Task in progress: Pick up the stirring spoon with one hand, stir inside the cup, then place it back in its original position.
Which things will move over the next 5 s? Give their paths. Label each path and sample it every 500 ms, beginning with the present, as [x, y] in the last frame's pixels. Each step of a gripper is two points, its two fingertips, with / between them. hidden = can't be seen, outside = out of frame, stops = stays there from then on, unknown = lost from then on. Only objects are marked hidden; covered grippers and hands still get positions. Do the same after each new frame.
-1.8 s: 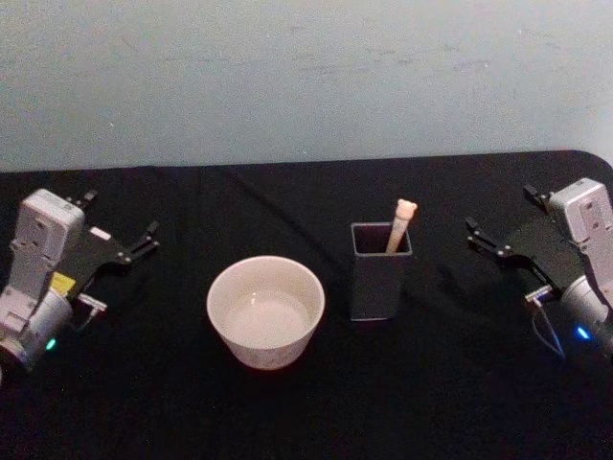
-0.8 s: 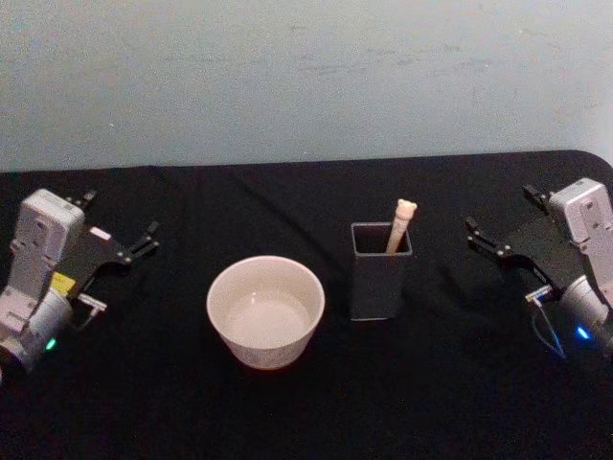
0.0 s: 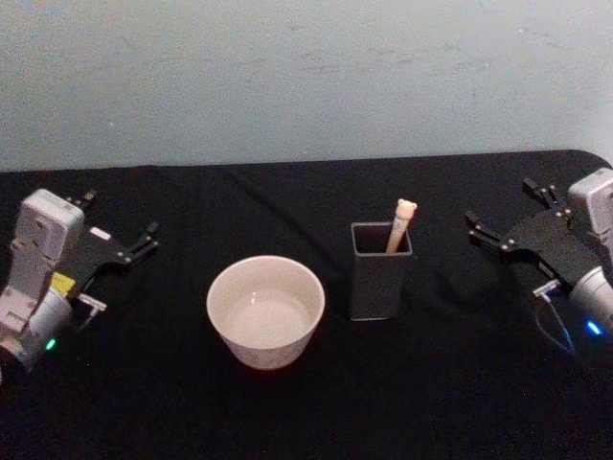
metal spoon with beige handle: [391, 255] [391, 255] [391, 255] [391, 255] [391, 255] [391, 255] [391, 255] [391, 255] [392, 254] [392, 254] [401, 218]
robot's right gripper: [473, 216]/[528, 185] [450, 228]/[500, 194] [411, 229]/[455, 196] [390, 222]/[432, 195] [383, 225]/[424, 198] [381, 223]/[421, 197] [382, 223]/[421, 197] [389, 216]/[413, 201] [398, 212]/[407, 206] [397, 213]/[406, 207] [412, 174]/[421, 169]

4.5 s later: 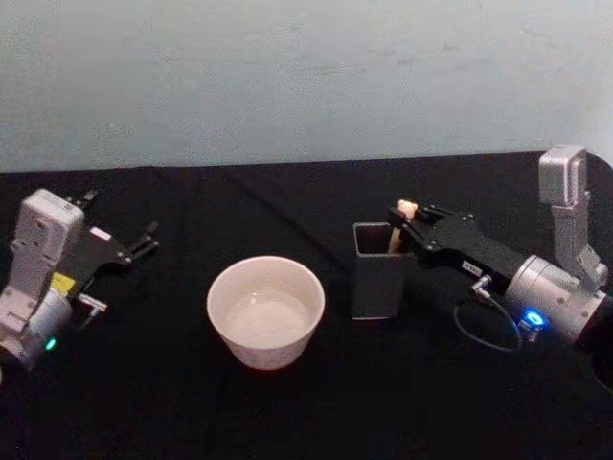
metal spoon with beige handle: [392, 254] [401, 218] [384, 188] [360, 159] [304, 207] [285, 252] [262, 281] [249, 267] [256, 249] [276, 260] [262, 289]
robot's right gripper: [397, 213]/[406, 207] [412, 174]/[421, 169] [428, 117]/[437, 113] [382, 104]/[391, 100] [311, 155]/[319, 148] [278, 207]/[285, 196] [253, 242]/[259, 230] [223, 237]/[230, 225] [245, 199]/[253, 189] [275, 213]/[282, 202] [251, 255]/[257, 243]

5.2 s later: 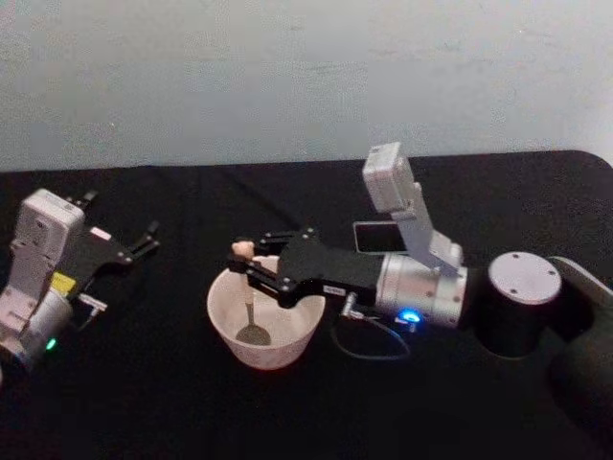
metal spoon with beige handle: [248, 295] [249, 264] [249, 275] [248, 286] [250, 295] [258, 292] [267, 290] [275, 277] [285, 226] [317, 190] [357, 166]
robot's right gripper: [235, 258]/[241, 246] [237, 220]/[244, 210] [270, 217]/[278, 207] [264, 257]/[271, 246] [229, 248]/[236, 237] [253, 204]/[261, 194] [281, 231]/[288, 220] [261, 228]/[269, 218] [278, 180]/[288, 171] [321, 134]/[331, 127] [367, 113]/[377, 106]

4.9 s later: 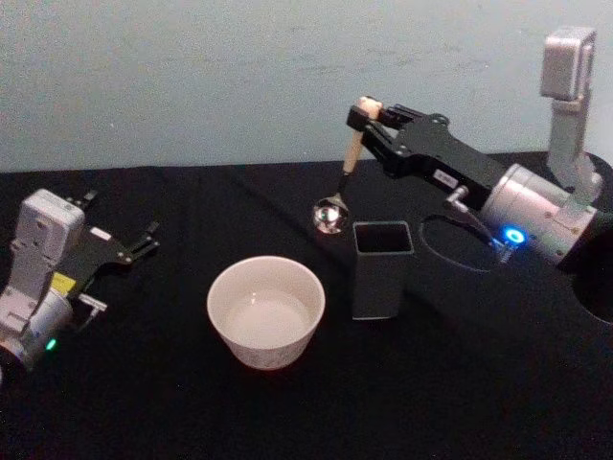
metal spoon with beige handle: [349, 167] [393, 163] [391, 196] [388, 224] [383, 245] [387, 248] [388, 250] [388, 250] [389, 251] stops
robot's right gripper: [359, 114]/[369, 107] [405, 112]/[415, 105] [398, 148]/[408, 141] [390, 179]/[399, 173] [386, 200]/[395, 194] [390, 204]/[399, 199] [391, 207]/[401, 202] [392, 206]/[401, 201] [387, 207]/[403, 198] [377, 212]/[412, 193] [384, 191]/[429, 168]

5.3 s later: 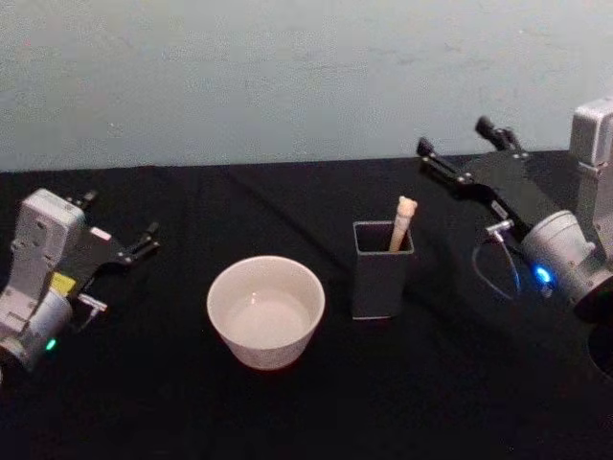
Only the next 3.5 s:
robot's right gripper: [427, 145]/[484, 125] [449, 217]/[506, 195] [453, 228]/[509, 209] stops

